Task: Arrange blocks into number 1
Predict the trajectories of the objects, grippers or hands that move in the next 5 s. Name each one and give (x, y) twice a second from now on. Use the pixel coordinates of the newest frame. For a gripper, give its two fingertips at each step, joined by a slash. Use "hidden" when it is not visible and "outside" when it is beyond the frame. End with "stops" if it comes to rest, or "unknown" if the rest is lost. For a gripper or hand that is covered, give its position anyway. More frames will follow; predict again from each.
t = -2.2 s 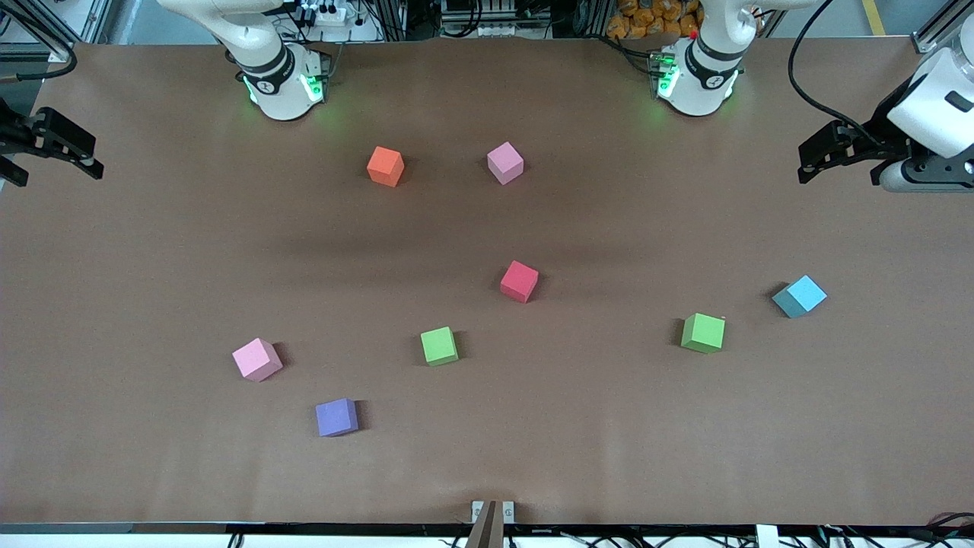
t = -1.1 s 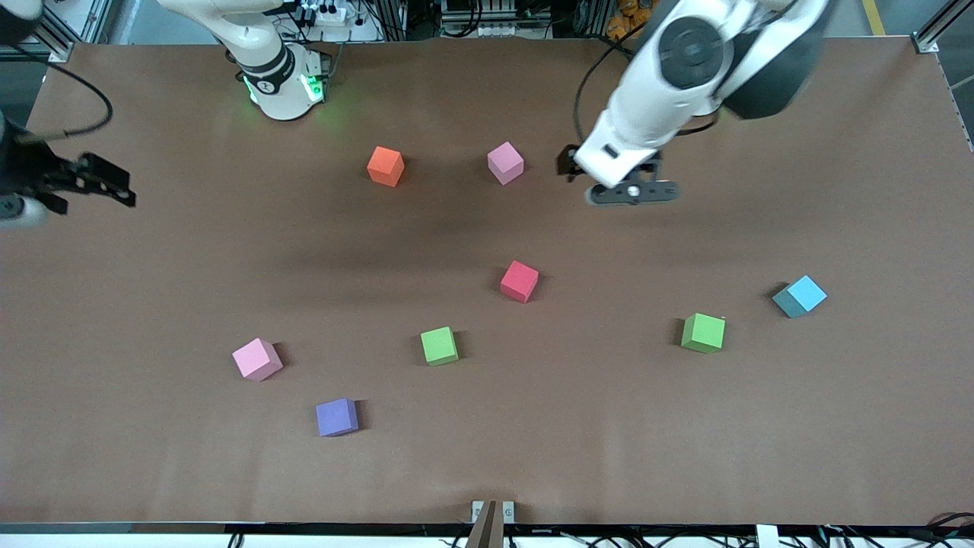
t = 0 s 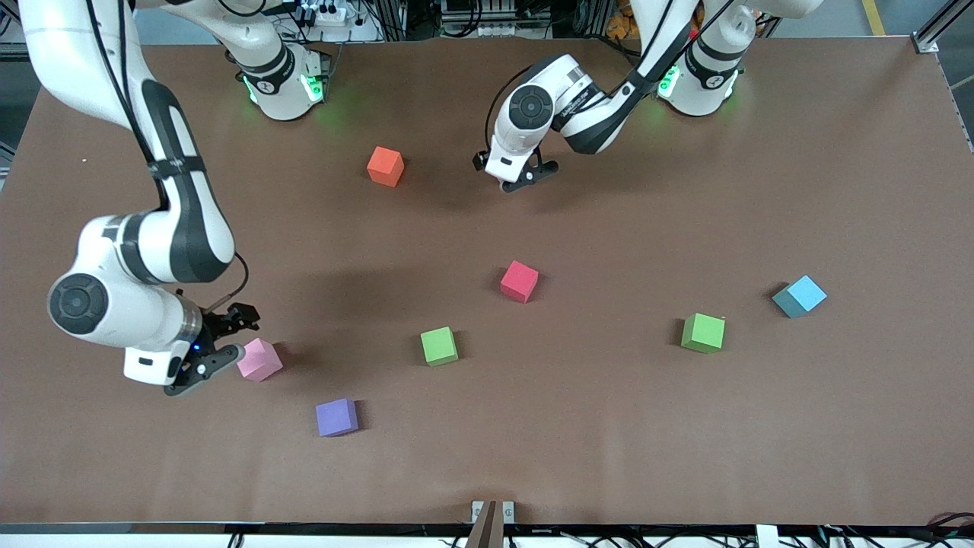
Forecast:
light pink cube: (257, 359) (257, 359) (257, 359) (259, 359) (265, 358) (272, 356) (275, 355) (295, 347) (335, 327) (403, 276) (444, 237)
robot's left gripper: (486, 165)/(519, 150) (489, 164)/(517, 150) (494, 160)/(512, 152) (479, 136)/(499, 131) (481, 129)/(500, 127) (480, 122)/(498, 120) (477, 116)/(498, 114) (465, 122)/(500, 119) (501, 171)/(541, 159) (661, 272)/(707, 264) (686, 312)/(732, 309)
robot's right gripper: (212, 352)/(253, 327) (226, 367)/(263, 341) (231, 367)/(267, 341) (240, 364)/(270, 342) (248, 361)/(270, 346) (257, 355)/(279, 343) (262, 353)/(284, 341) (277, 346)/(300, 336) (318, 319)/(343, 313) (388, 271)/(414, 266) (451, 219)/(476, 215)

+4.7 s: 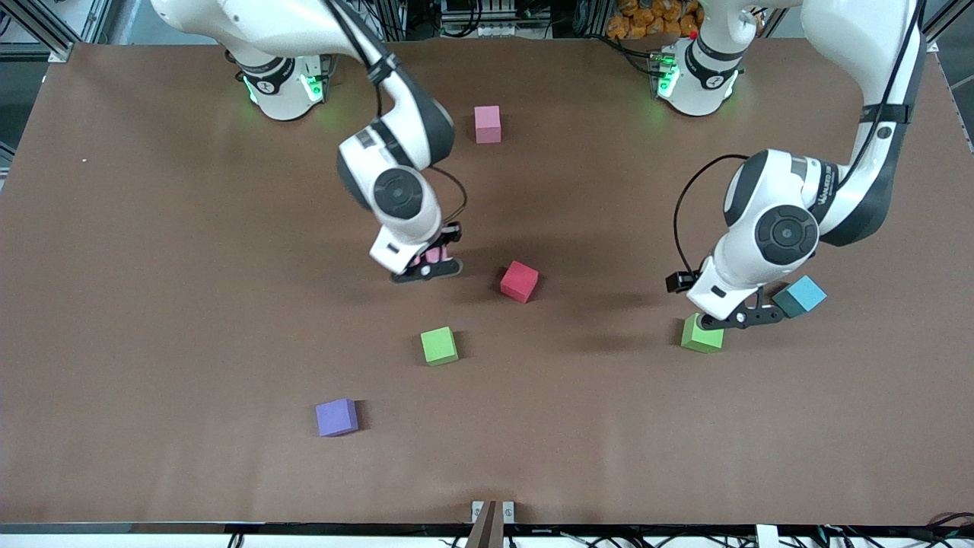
light pink cube: (432, 253) (451, 228) (469, 204) (484, 182) (486, 171) (488, 159) (489, 154) stops
green cube: (703, 333) (703, 333) (703, 333) (703, 334) (703, 335) (703, 336) (688, 327) (667, 313) (631, 287) (595, 262) hidden
robot's left gripper: (677, 287)/(723, 281) (695, 321)/(739, 322) (693, 328)/(736, 335) (686, 327)/(726, 337) (689, 329)/(721, 341) (694, 332)/(719, 343) (690, 338)/(713, 348) (657, 310)/(682, 316) (642, 290)/(666, 295) (589, 264)/(614, 264) (549, 239)/(573, 236)
robot's right gripper: (415, 248)/(440, 244) (468, 204)/(492, 200) (484, 175)/(507, 173) (471, 178)/(494, 176) (476, 159)/(498, 156) (472, 153)/(494, 150) (476, 148)/(498, 144) (476, 144)/(499, 141) (473, 147)/(510, 144) (420, 224)/(460, 221) (359, 299)/(402, 292)

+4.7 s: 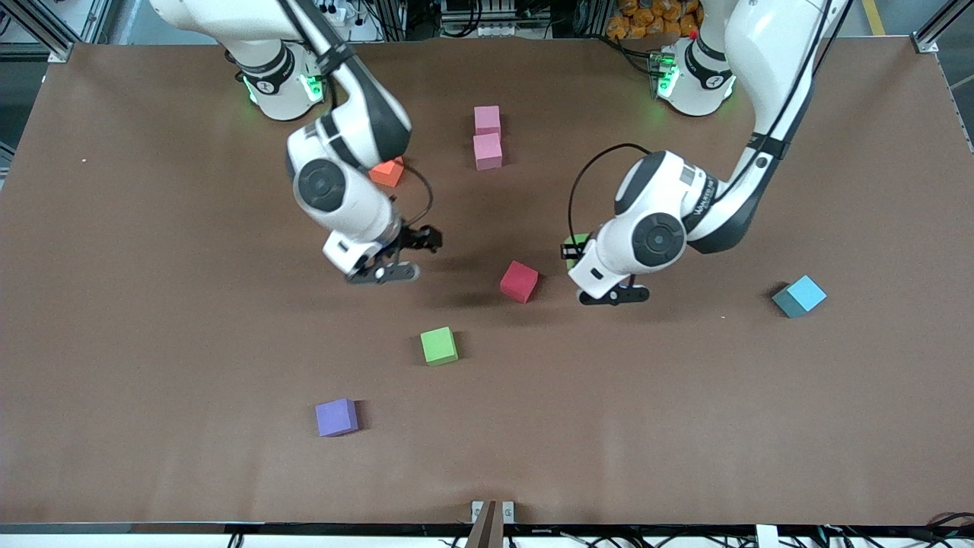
green cube: (583, 253) hidden hidden hidden (494, 200) (493, 193) (490, 183) (489, 176) stops
purple cube: (336, 417) (336, 417) (336, 417) (336, 417) (336, 417) (336, 417) (336, 417) (336, 417) (339, 414) (356, 391) (374, 366)
robot's left gripper: (572, 254)/(596, 252) (539, 234)/(563, 231) (509, 221)/(533, 217) (486, 208)/(509, 205) (477, 199)/(499, 197) (478, 195)/(499, 194) (474, 184)/(496, 183) (476, 179)/(498, 179) (476, 174)/(499, 172) (469, 182)/(506, 178) (504, 246)/(545, 241)
robot's right gripper: (392, 252)/(433, 248) (351, 322)/(394, 314) (311, 388)/(352, 375) (296, 412)/(339, 399) (308, 427)/(350, 414) (312, 425)/(354, 412) (313, 424)/(355, 411) (314, 423)/(356, 410) (317, 419)/(358, 406) (330, 408)/(357, 400) (361, 360)/(389, 355)

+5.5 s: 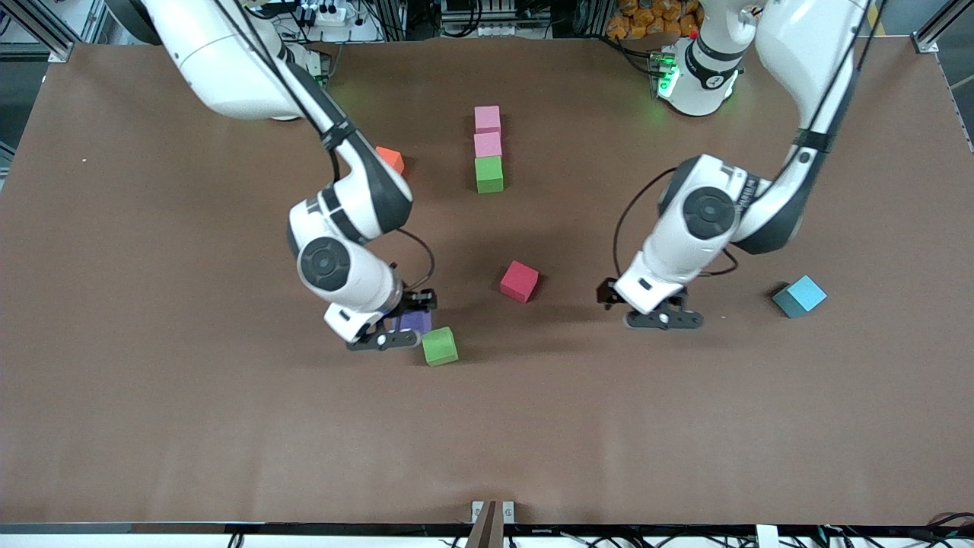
purple cube: (412, 318) (486, 250) (497, 212) (493, 201) stops
light blue cube: (799, 297) (799, 297) hidden hidden (799, 297) (799, 297) (799, 297) (799, 297) (786, 299) (745, 304) (679, 295)
robot's left gripper: (604, 305)/(648, 305) (688, 321)/(733, 331) (737, 310)/(776, 334) (765, 300)/(799, 331) (780, 291)/(812, 322) (787, 285)/(818, 316) (787, 282)/(818, 312) (786, 281)/(816, 309) (793, 288)/(812, 307) (748, 293)/(769, 310) (662, 285)/(685, 296)
robot's right gripper: (398, 312)/(425, 309) (478, 243)/(503, 240) (487, 208)/(510, 204) (479, 196)/(503, 192) (478, 195)/(505, 192) (474, 194)/(511, 190) (441, 221)/(482, 219) (317, 287)/(360, 283) (229, 299)/(272, 297) (217, 275)/(262, 273) (212, 275)/(257, 273)

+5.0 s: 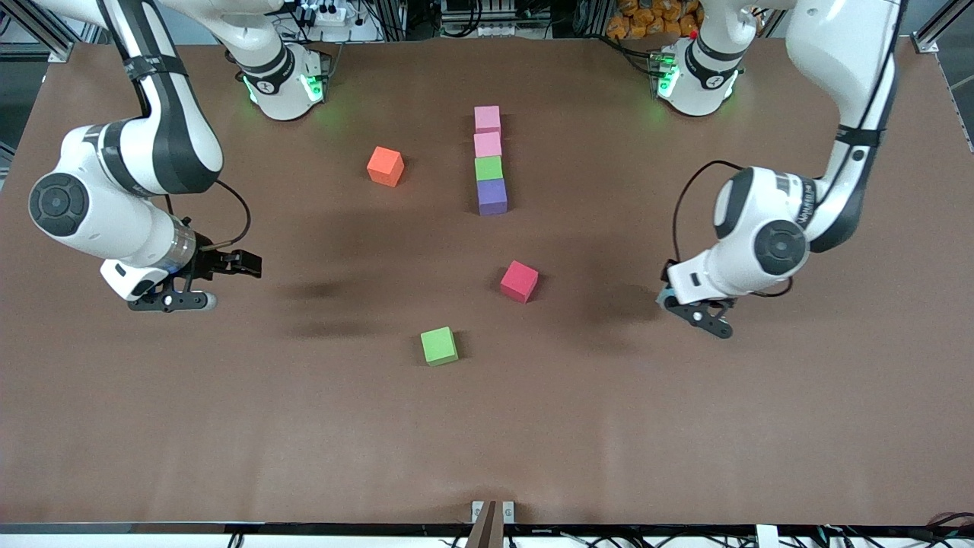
light blue cube: (679, 295) hidden hidden (504, 236) (501, 231) (498, 225) stops
robot's left gripper: (669, 286)/(691, 298) (580, 256)/(604, 261) (518, 238)/(542, 238) (489, 236)/(512, 234) (478, 218)/(500, 217) (483, 218)/(505, 217) (481, 217)/(503, 216) (476, 222)/(511, 220) (490, 255)/(532, 247) (592, 277)/(639, 268) (742, 247)/(799, 242)
robot's right gripper: (212, 275)/(257, 273) (194, 253)/(242, 250) (163, 220)/(216, 215) (110, 198)/(173, 185) (99, 194)/(163, 181) (108, 193)/(172, 179) (107, 192)/(170, 183) (82, 197)/(145, 193) stops

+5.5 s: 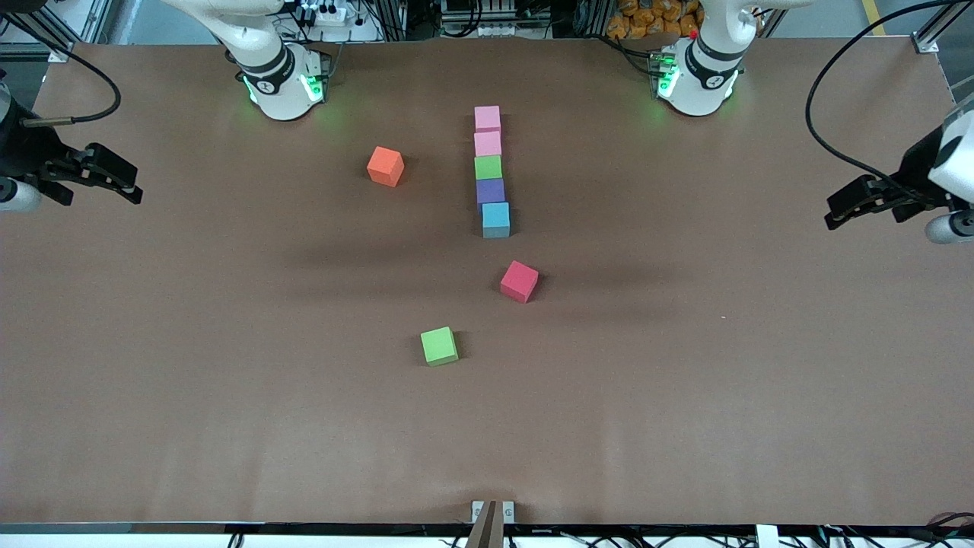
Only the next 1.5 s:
robot's left gripper: (827, 225)/(889, 218) (838, 219)/(899, 210) (836, 210)/(899, 203) (839, 211)/(901, 203)

